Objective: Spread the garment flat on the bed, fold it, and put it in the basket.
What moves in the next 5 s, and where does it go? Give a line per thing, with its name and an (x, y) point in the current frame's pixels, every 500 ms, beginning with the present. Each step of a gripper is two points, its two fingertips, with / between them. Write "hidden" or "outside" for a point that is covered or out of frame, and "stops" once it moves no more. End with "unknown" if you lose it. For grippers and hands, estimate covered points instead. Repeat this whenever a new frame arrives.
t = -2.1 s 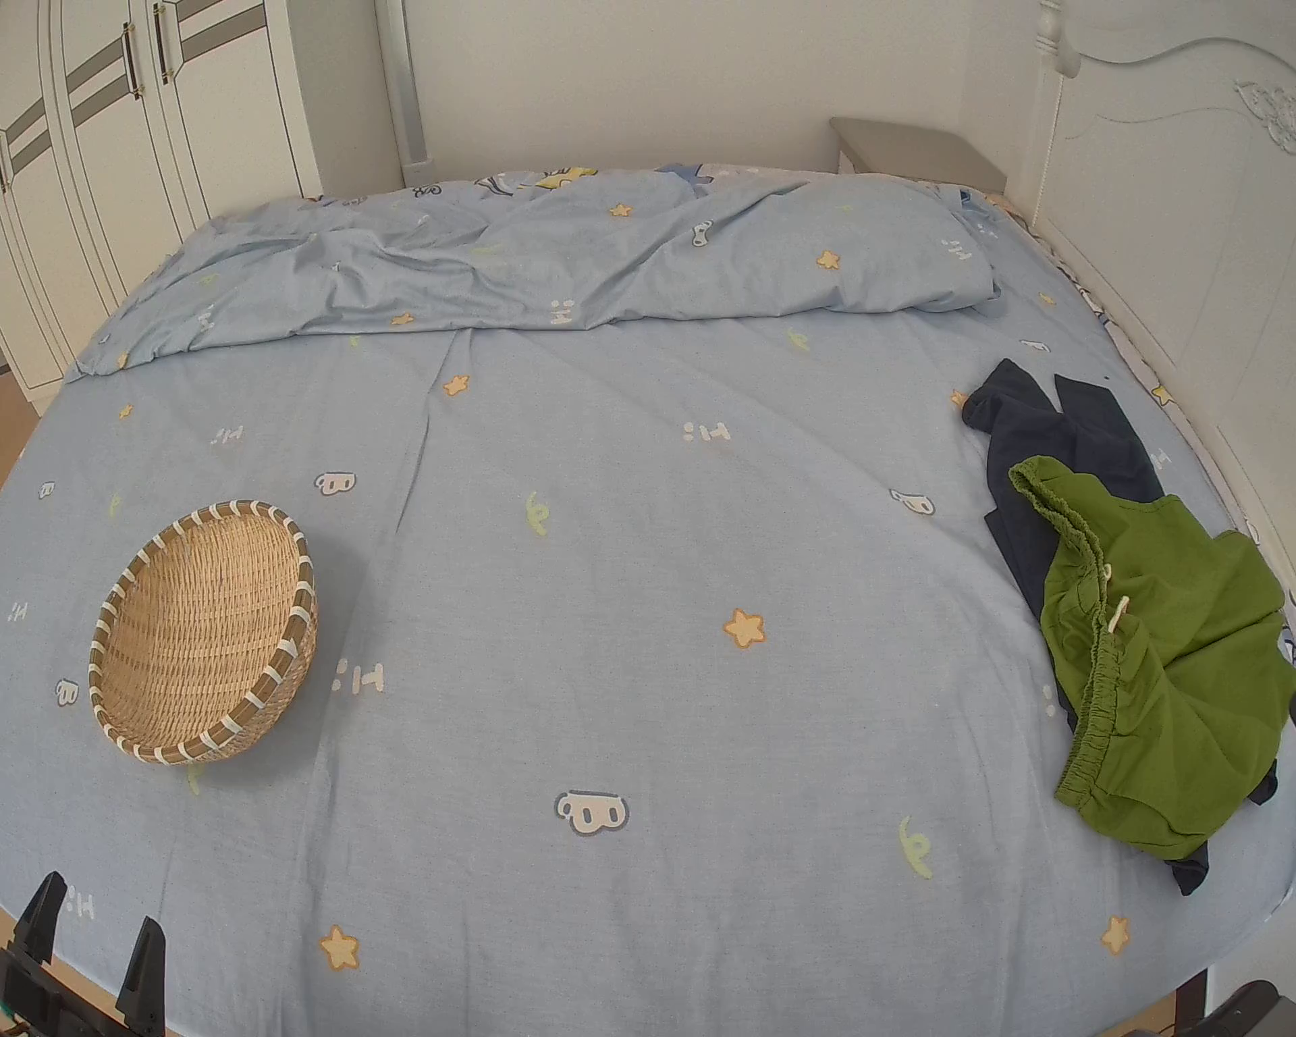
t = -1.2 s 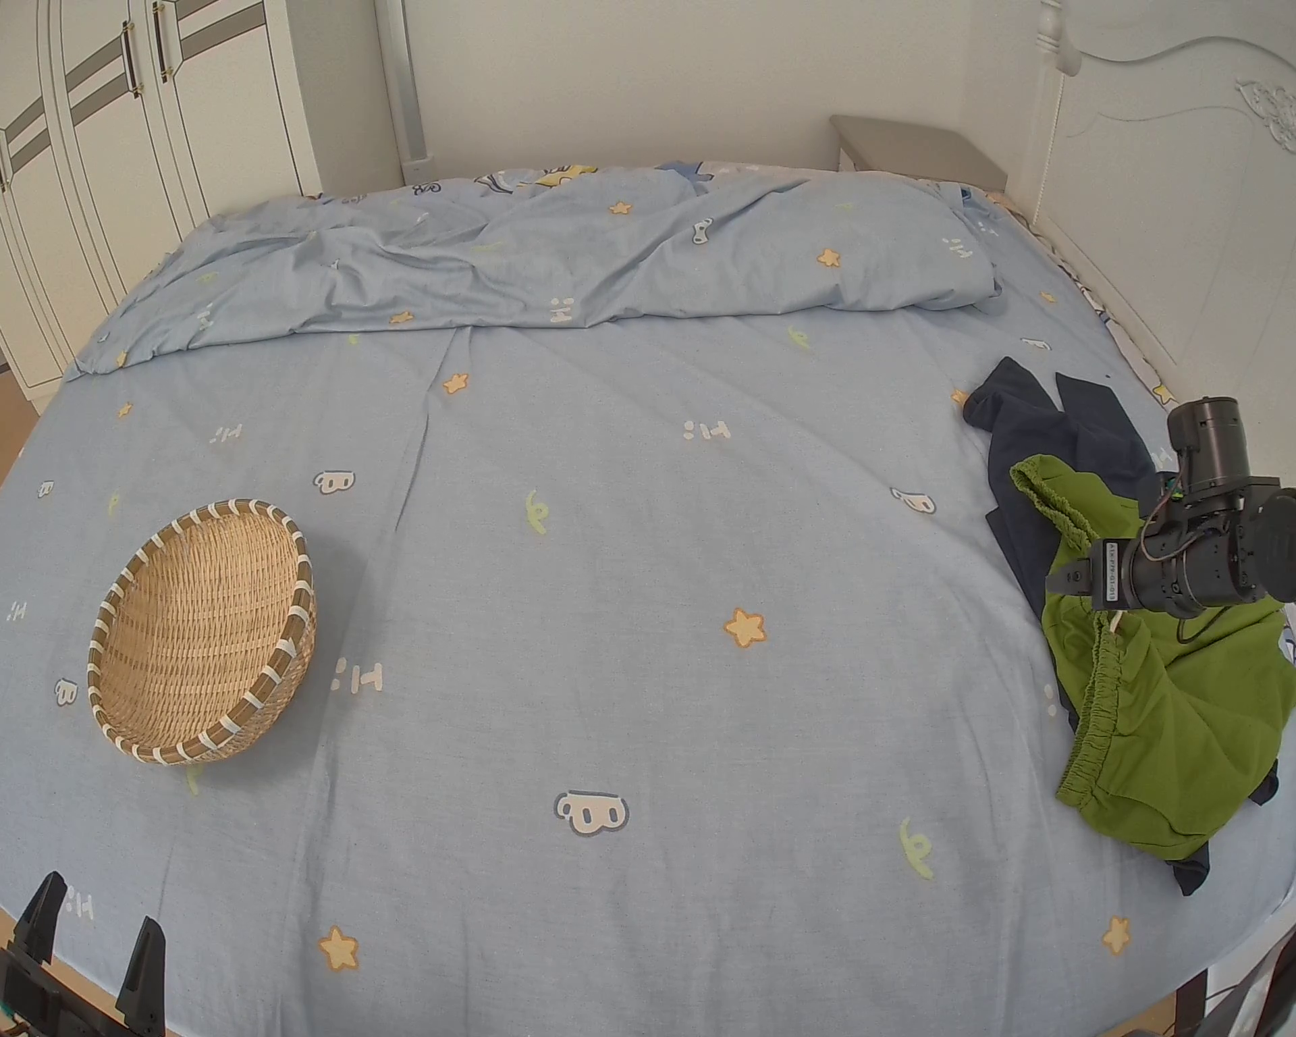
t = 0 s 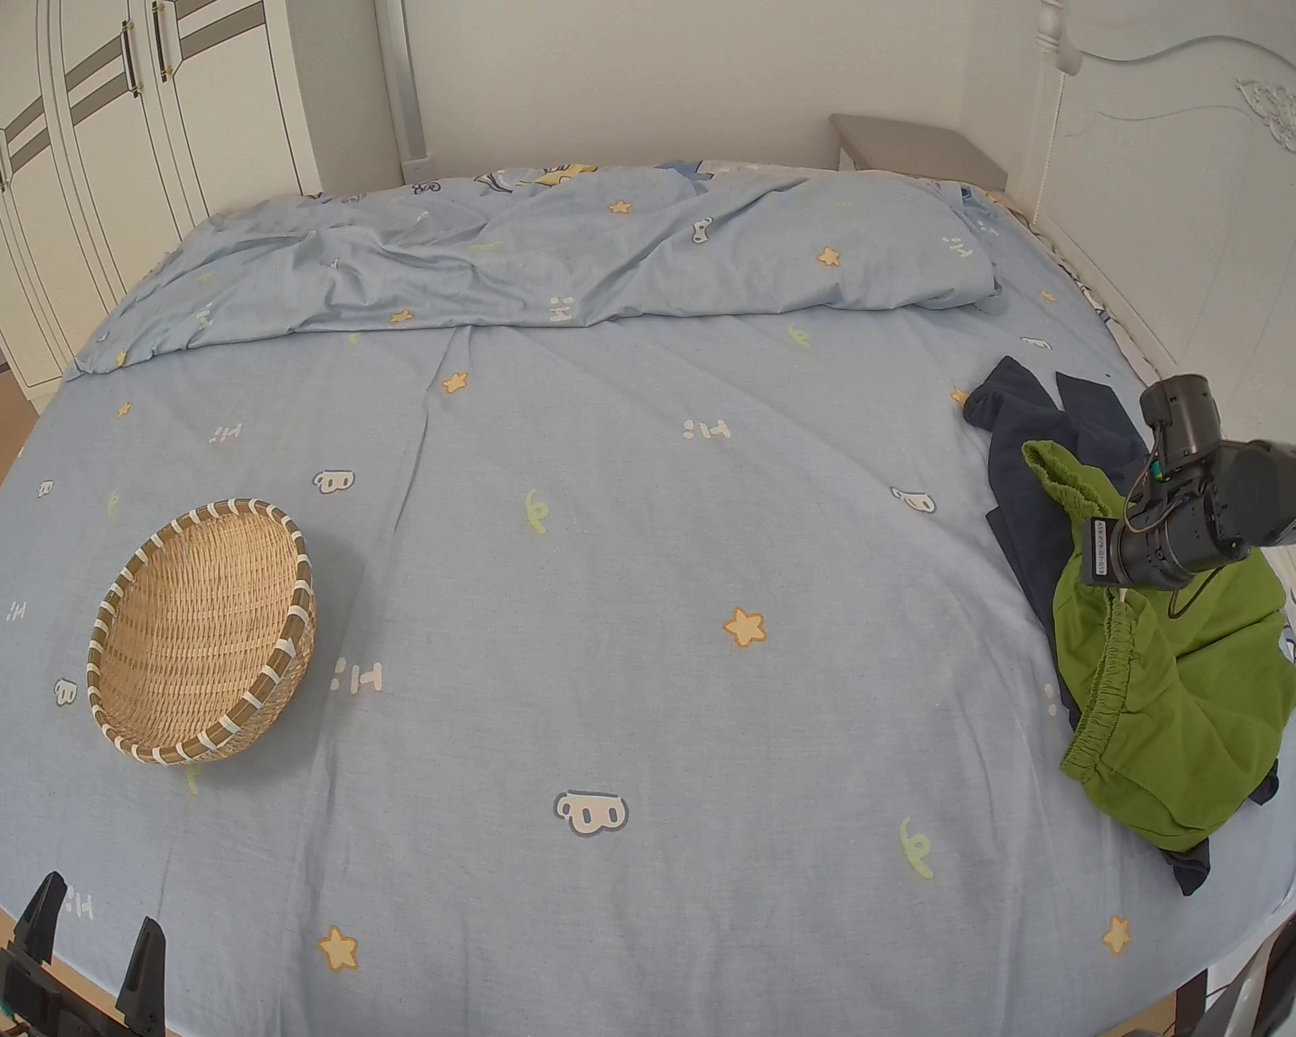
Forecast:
green shorts: (1168, 648) (1031, 648) (905, 657) (823, 699) (774, 725) stops
robot's left gripper: (55, 869)/(145, 916) (55, 869)/(145, 916) (55, 869)/(145, 916) (55, 869)/(145, 916) (55, 868)/(145, 916) (38, 852)/(124, 905) (55, 798)/(70, 929) (316, 775)/(372, 840) (413, 812)/(473, 881) (470, 775)/(521, 849) (505, 759)/(552, 829)
robot's right gripper: (1078, 573)/(1087, 574) (998, 481)/(1009, 485) (701, 443)/(717, 450) (515, 550)/(598, 563) (537, 617)/(680, 622) (805, 572)/(912, 606) (976, 584)/(1032, 624) (1033, 606)/(1080, 636) (1044, 574)/(1089, 601) (1056, 530)/(1096, 560) (1070, 532)/(1107, 560)

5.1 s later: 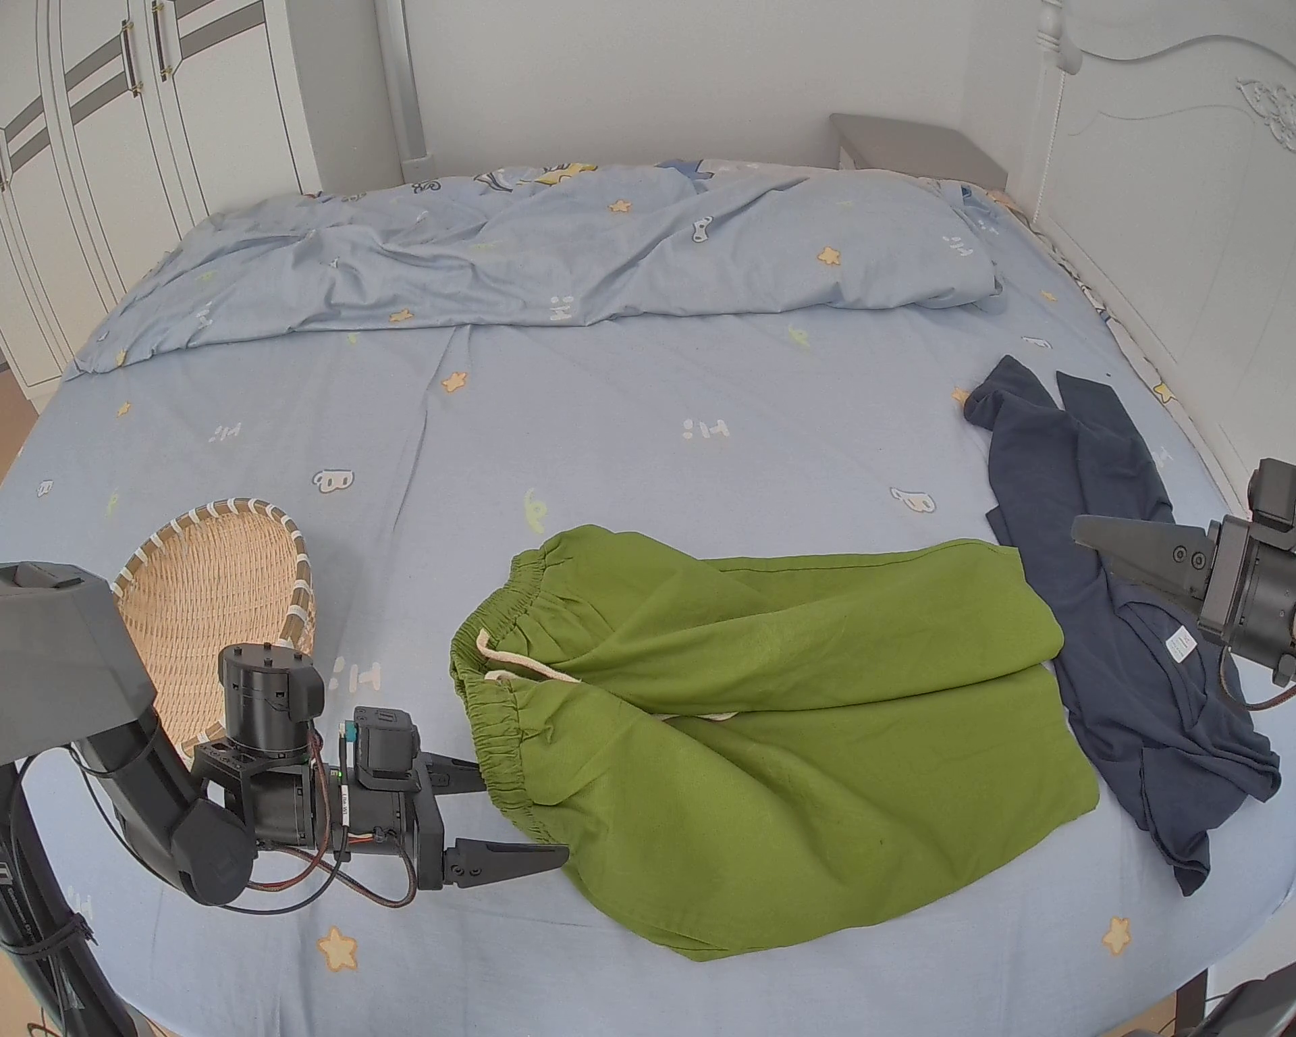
green shorts: (774, 725) (773, 727) (772, 728) (765, 732) (733, 750) (699, 776) (693, 776) (687, 776) (684, 776) (683, 777) (678, 792)
robot's left gripper: (515, 772)/(556, 844) (527, 789)/(564, 859) (545, 822)/(548, 829) (508, 831)/(511, 836) (431, 922)/(434, 922) (353, 922)/(356, 923) (340, 914)/(342, 914) (337, 909)/(340, 909) (337, 907)/(340, 907) (335, 907)/(338, 907) (325, 938)/(328, 937)
robot's right gripper: (1070, 532)/(1107, 561) (1067, 535)/(1106, 563) (1066, 536)/(1104, 564) (1068, 535)/(1106, 564) (1041, 624)/(1084, 646) (1032, 805)/(1079, 821) (1012, 889)/(1056, 894) (983, 876)/(1026, 885) (954, 900)/(996, 905) (995, 895)/(998, 896) (1007, 913)/(1011, 914)

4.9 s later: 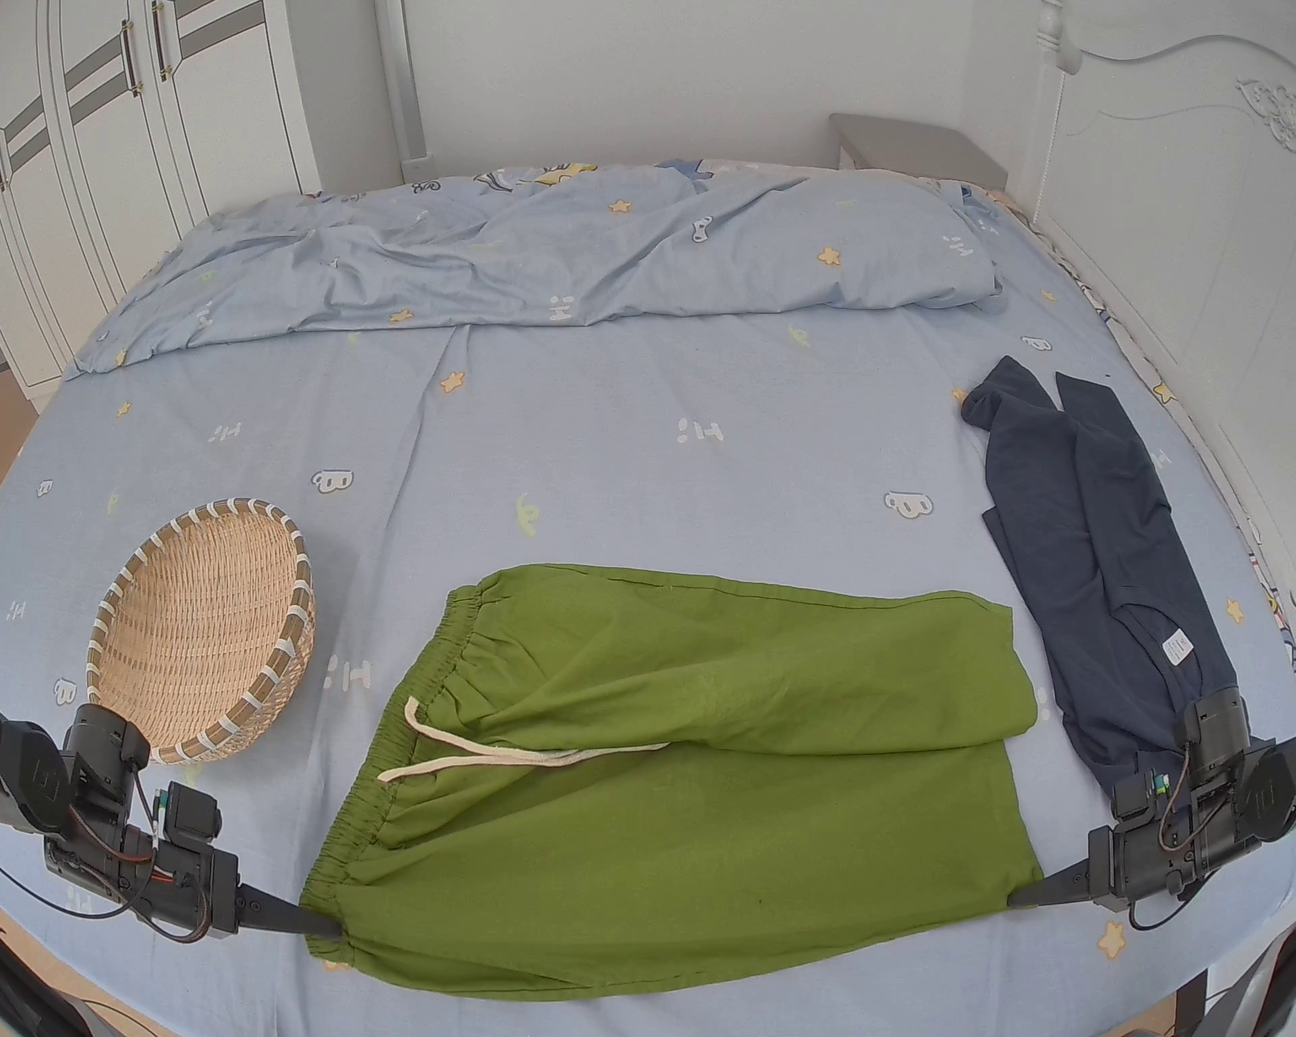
green shorts: (678, 782) (680, 830) (685, 856) stops
robot's left gripper: (327, 919)/(330, 918) (317, 987)/(322, 987) (336, 1027)/(341, 1028) (322, 1030)/outside (284, 924)/(340, 933) (306, 706)/(361, 684) (384, 624)/(440, 588) (408, 655)/(464, 621) (434, 660)/(455, 648) (434, 656)/(440, 652) (424, 652)/(430, 648)
robot's right gripper: (1006, 900)/(1009, 901) (1019, 968)/(1023, 969) (1029, 989)/(1033, 989) (1008, 992)/(1053, 989) (1033, 902)/(1081, 898) (1055, 641)/(1098, 650) (991, 569)/(1038, 581) (985, 581)/(1033, 593) (985, 584)/(1032, 596) (981, 594)/(1029, 609) (955, 642)/(1002, 658)

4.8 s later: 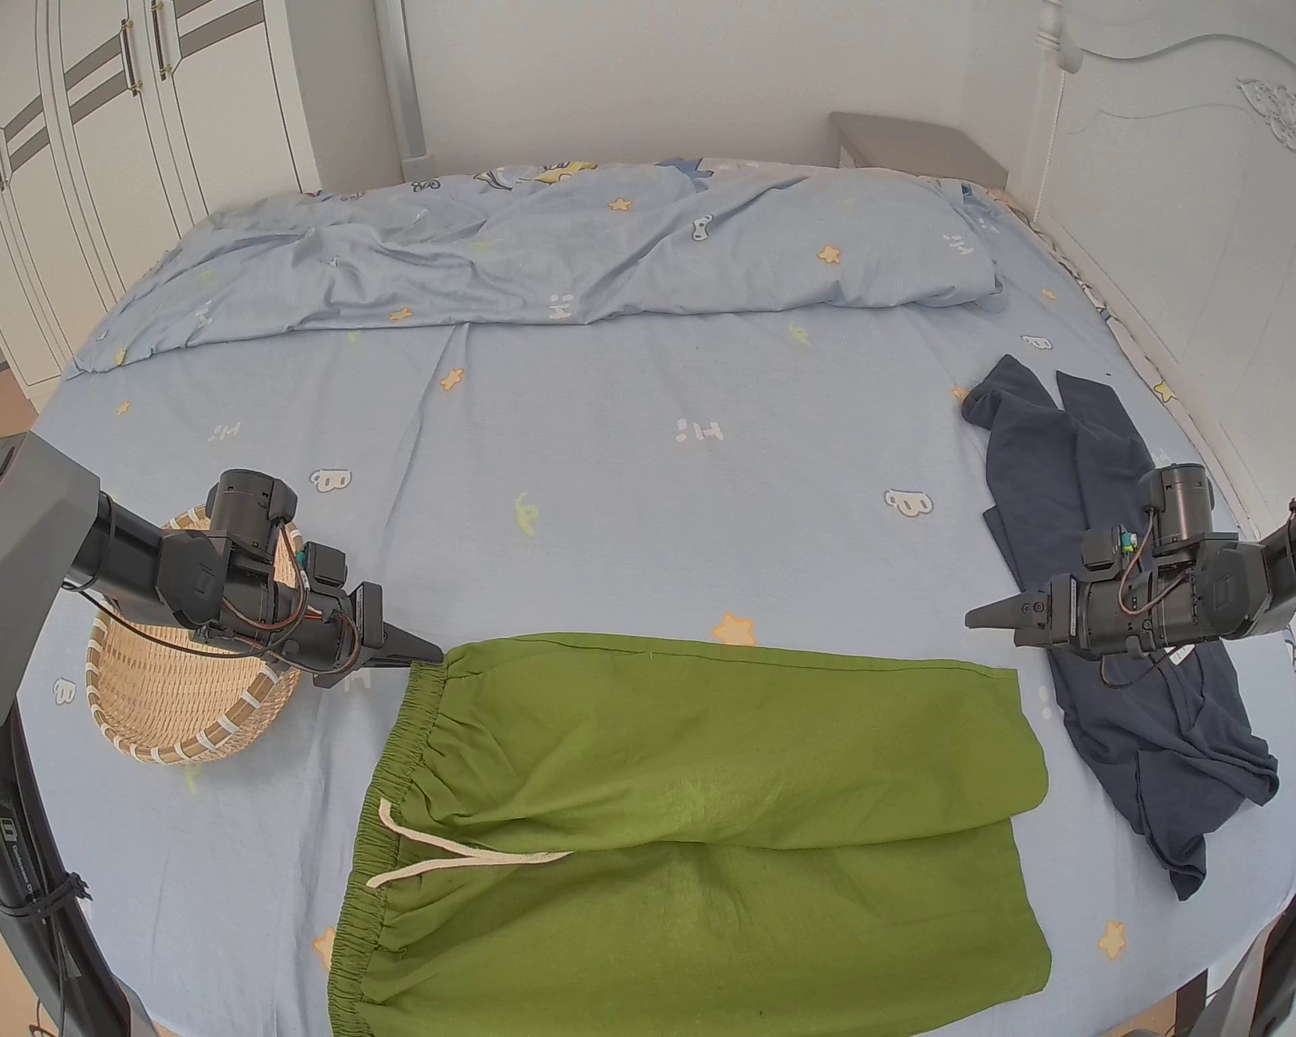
green shorts: (686, 861) (686, 861) (686, 861) (686, 859) (692, 822) (691, 780) (688, 758) (686, 739) (682, 731) (680, 753) (680, 753)
woven wicker basket: (202, 632) (202, 632) (202, 632) (202, 632) (195, 631) (186, 626) (178, 622) stops
robot's left gripper: (425, 652)/(431, 649) (424, 650)/(430, 646) (424, 651)/(430, 647) (425, 652)/(431, 648) (413, 625)/(419, 621) (384, 569)/(390, 566) (364, 542)/(369, 538) (359, 530)/(364, 527) (348, 523)/(354, 519) (337, 532)/(374, 510) (327, 539)/(382, 499)
robot's right gripper: (963, 624)/(1009, 639) (957, 649)/(1004, 666) (958, 667)/(1004, 685) (981, 675)/(985, 677) (994, 601)/(998, 603) (980, 501)/(983, 502) (938, 463)/(942, 465) (926, 431)/(930, 432) (910, 414)/(914, 415) (890, 418)/(927, 427) (906, 414)/(958, 439)

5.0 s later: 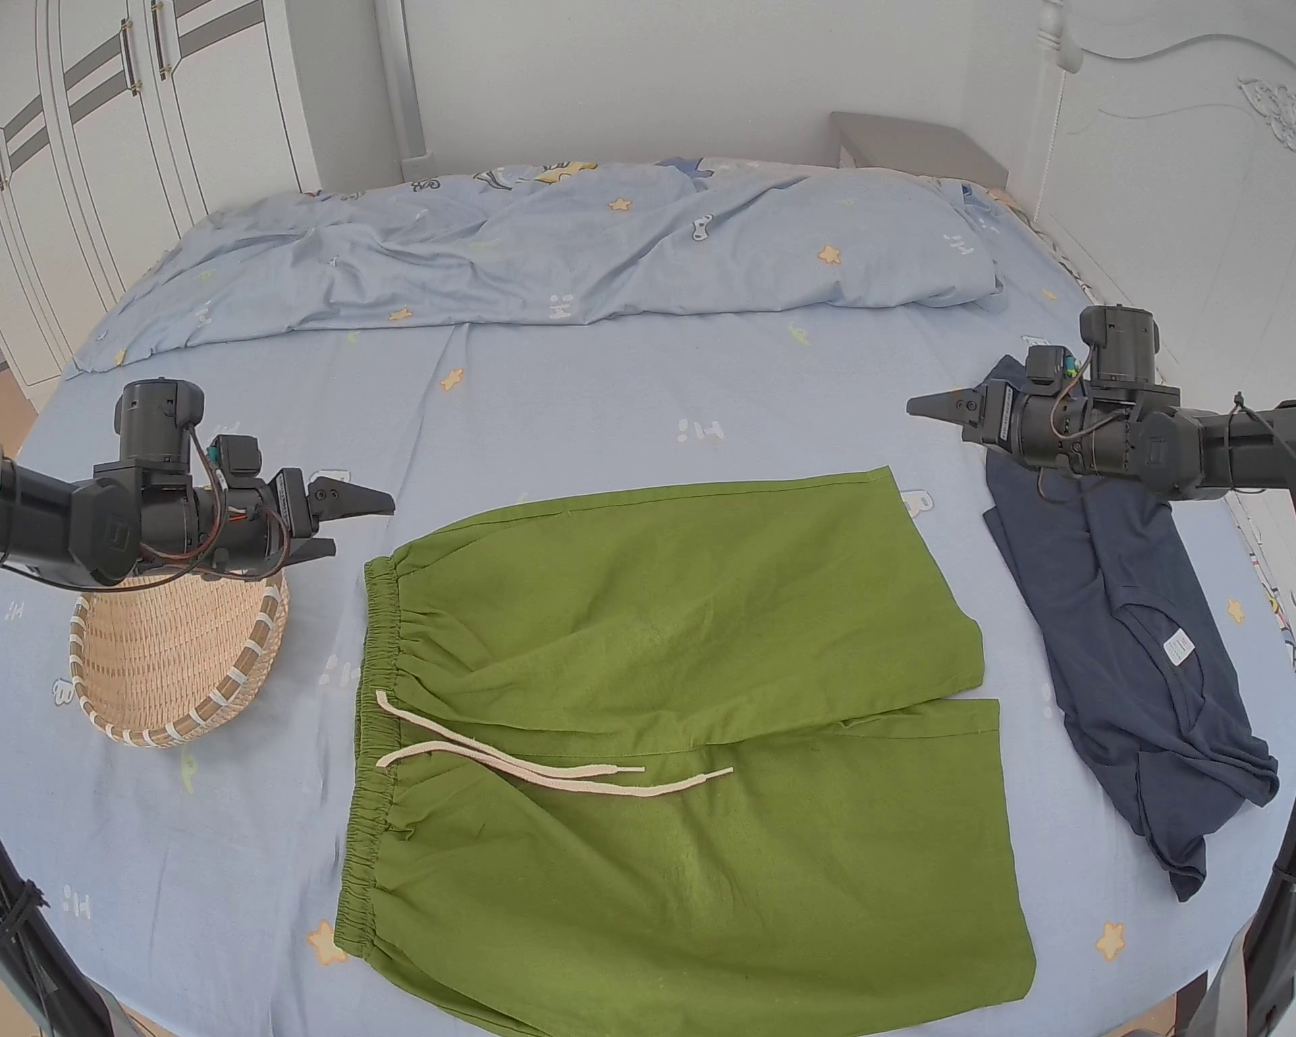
robot's left gripper: (327, 539)/(382, 499) (321, 713)/(375, 669) (327, 902)/(387, 906) (342, 936)/(403, 952) (347, 923)/(407, 938) (355, 935)/(361, 936) (342, 929)/(347, 930) (344, 933)/(350, 934) (345, 934)/(350, 935) (344, 933)/(350, 934) (345, 961)/(350, 961)
robot's right gripper: (906, 414)/(958, 439) (964, 582)/(1014, 608) (984, 808)/(1030, 803) (978, 861)/(1022, 843) (978, 862)/(1023, 843) (980, 880)/(1025, 862) (970, 984)/(1022, 958) (963, 1027)/(1014, 997) (936, 1027)/(988, 996) (976, 1003)/(980, 1001) (1001, 1015)/(1006, 1013)

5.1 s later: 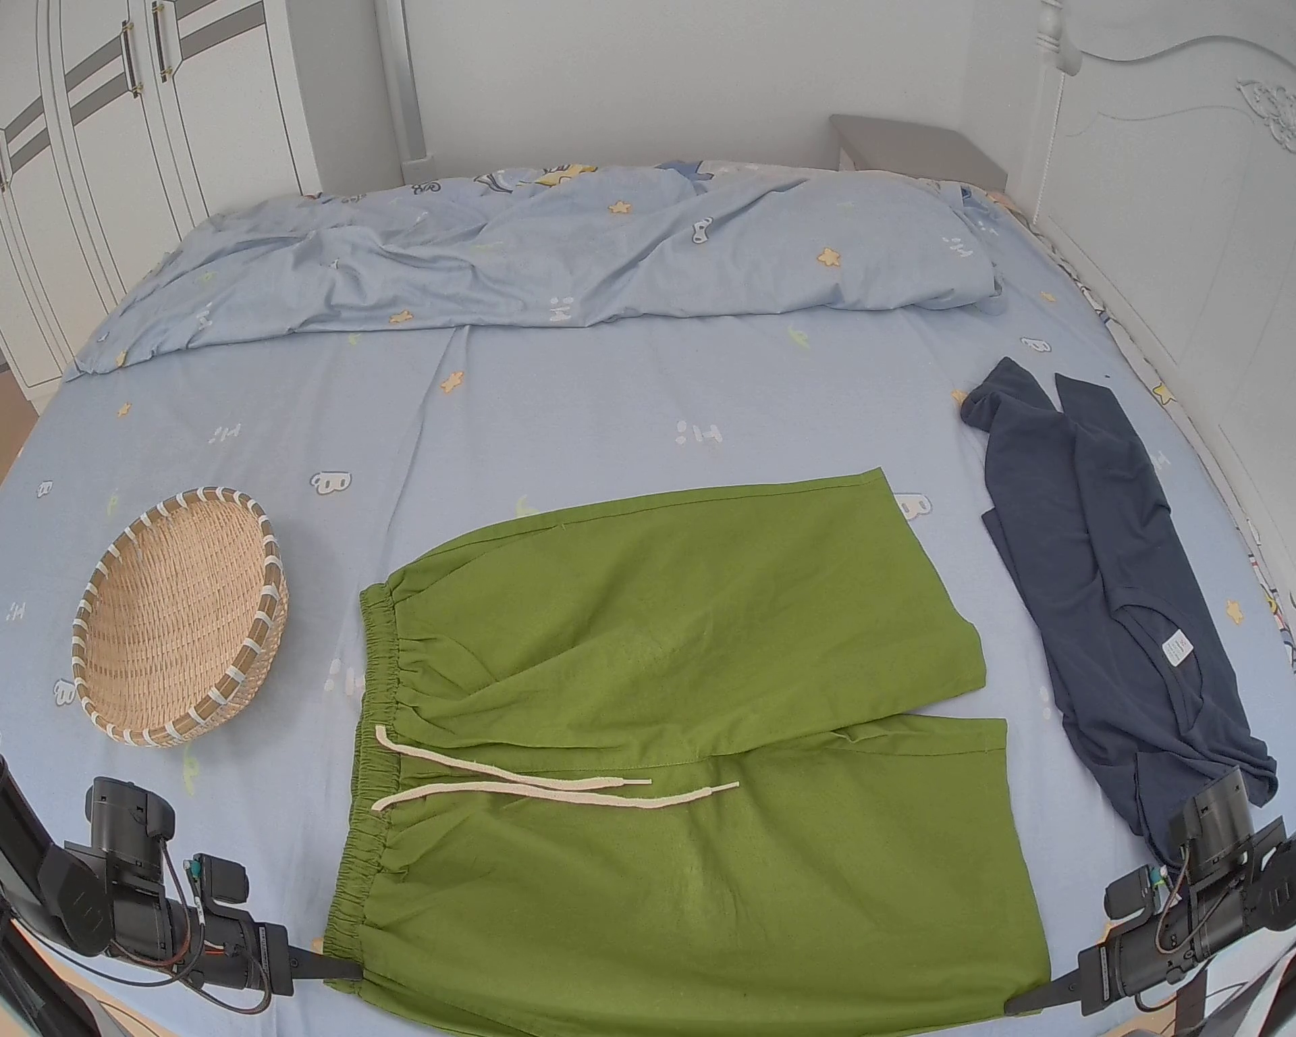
green shorts: (682, 768) (688, 718) (695, 668) (693, 636) (695, 604) (687, 602) (682, 610) (678, 623) stops
robot's left gripper: (345, 963)/(350, 963) (346, 927)/(351, 925) (316, 734)/(321, 728) (324, 632)/(329, 624) (318, 590)/(323, 582) (335, 569)/(339, 562) (347, 579)/(352, 572) (359, 585)/(363, 578) (344, 617)/(392, 544) (375, 575)/(430, 490) (436, 578)/(491, 502)
robot's right gripper: (1003, 1009)/(1008, 1007) (1022, 918)/(1026, 916) (1053, 669)/(1057, 670) (1008, 511)/(1013, 515) (968, 426)/(972, 430) (942, 420)/(946, 424) (924, 448)/(929, 452) (912, 471)/(917, 474) (880, 471)/(933, 504) (891, 494)/(944, 530) (928, 461)/(972, 507)

